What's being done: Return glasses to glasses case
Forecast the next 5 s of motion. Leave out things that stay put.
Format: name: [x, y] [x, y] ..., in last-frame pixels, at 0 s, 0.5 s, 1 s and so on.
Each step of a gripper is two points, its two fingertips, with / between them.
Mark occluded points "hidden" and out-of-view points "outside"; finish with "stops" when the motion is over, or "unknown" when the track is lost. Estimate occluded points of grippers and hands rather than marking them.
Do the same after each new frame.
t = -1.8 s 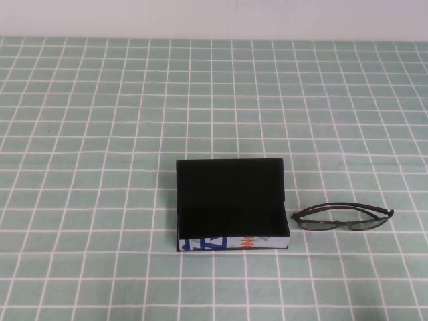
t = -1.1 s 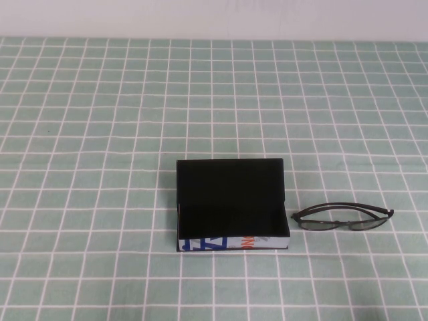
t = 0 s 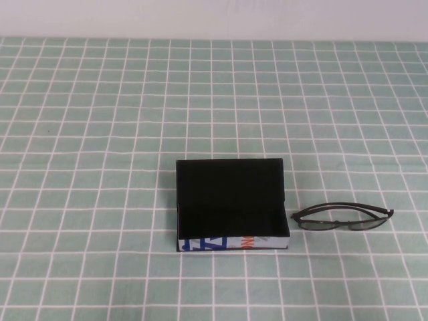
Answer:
robot's right gripper: outside outside outside outside outside [385, 181]/[386, 178] [344, 197]/[350, 159] [342, 214]/[341, 175] [351, 222]/[351, 185] [342, 229]/[343, 194] [338, 232]/[339, 197]

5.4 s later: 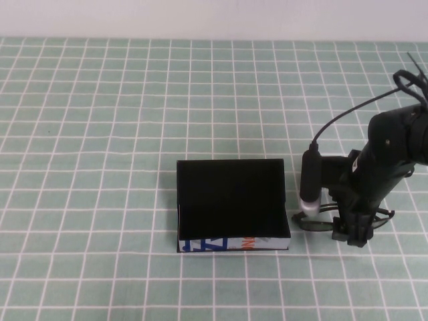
black-framed glasses: [343, 217] [343, 217] [344, 217] [339, 210] [335, 206] [335, 207] [335, 207] [335, 203] [337, 204] [339, 204] [338, 188]
robot's right gripper: [338, 234]/[338, 203] [340, 234]/[340, 209] [340, 231]/[340, 212] [334, 216]/[336, 197] [333, 214]/[335, 195] [349, 199]/[357, 180] [345, 220]/[352, 201] [329, 207]/[337, 189] [327, 211]/[332, 199] [332, 208]/[334, 204] [329, 197]/[331, 192]

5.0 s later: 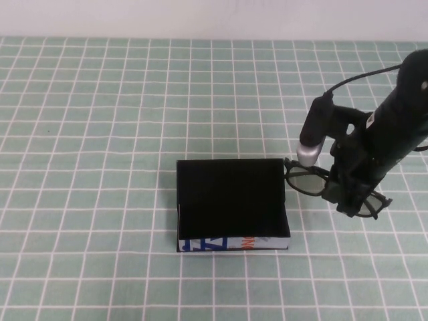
black-framed glasses: [338, 188] [265, 185] [234, 214] [234, 215] [232, 215] [232, 219] [231, 230] [231, 230] [231, 225] stops
robot's right gripper: [329, 197]/[331, 192] [262, 195]/[262, 189] [227, 214]/[227, 209] [231, 215]/[231, 210] [229, 216]/[229, 211] [231, 216]/[230, 211] [231, 221]/[230, 208] [228, 210]/[228, 208] [312, 41]/[313, 41] outside outside

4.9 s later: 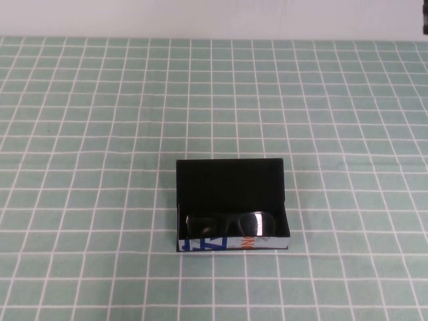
robot's left gripper: outside outside outside [97, 169]/[97, 169] [91, 143]/[91, 143] [169, 209]/[169, 209] [211, 261]/[211, 261] [228, 265]/[228, 265] [231, 252]/[231, 252] [240, 247]/[240, 247] [239, 245]/[239, 245]
robot's right gripper: outside outside outside [335, 56]/[335, 56] [272, 112]/[272, 112] [264, 118]/[264, 118] [256, 114]/[256, 114] [249, 138]/[249, 138] [248, 150]/[248, 150] [245, 163]/[245, 163] [237, 162]/[237, 162]

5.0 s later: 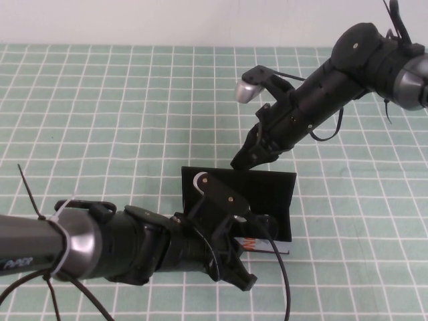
black glasses case with printed side: [237, 209] [237, 215] [238, 219] [239, 215] stops
robot's left gripper: [239, 245]/[239, 245] [240, 245]/[240, 245] [241, 239]/[241, 239] [223, 131]/[223, 131] [101, 113]/[101, 113] [92, 135]/[92, 135] [91, 165]/[91, 165] [109, 163]/[109, 163] [86, 151]/[86, 151] outside outside
robot's right gripper: [237, 162]/[237, 162] [236, 208]/[236, 208] [240, 218]/[240, 218] [280, 72]/[281, 72] outside outside outside outside stops

